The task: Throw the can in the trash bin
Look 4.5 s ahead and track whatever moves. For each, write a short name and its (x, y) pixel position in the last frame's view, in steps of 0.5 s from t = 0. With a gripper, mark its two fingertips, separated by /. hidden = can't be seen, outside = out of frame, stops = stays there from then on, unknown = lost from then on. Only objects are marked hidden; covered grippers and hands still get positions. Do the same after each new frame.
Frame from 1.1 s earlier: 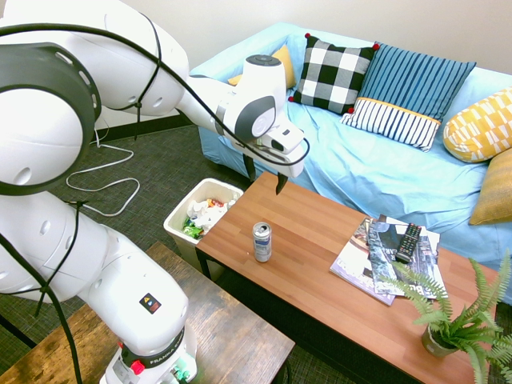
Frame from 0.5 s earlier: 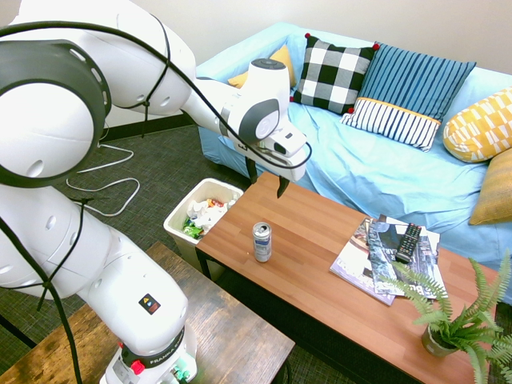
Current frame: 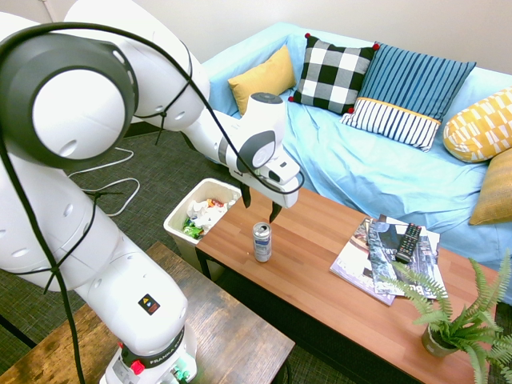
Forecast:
silver drink can: (262, 242) (262, 242) (262, 242) (262, 242) (258, 233) (243, 196) (228, 160) (195, 160) (192, 169) (205, 206)
gripper: (272, 218)/(251, 205) (267, 236)/(247, 222) (271, 241)/(252, 228) (270, 243)/(251, 230) (269, 243)/(251, 230) (266, 237)/(254, 229) (234, 163)/(224, 159) (198, 162)/(188, 161) (195, 172)/(185, 172) (194, 173)/(183, 173)

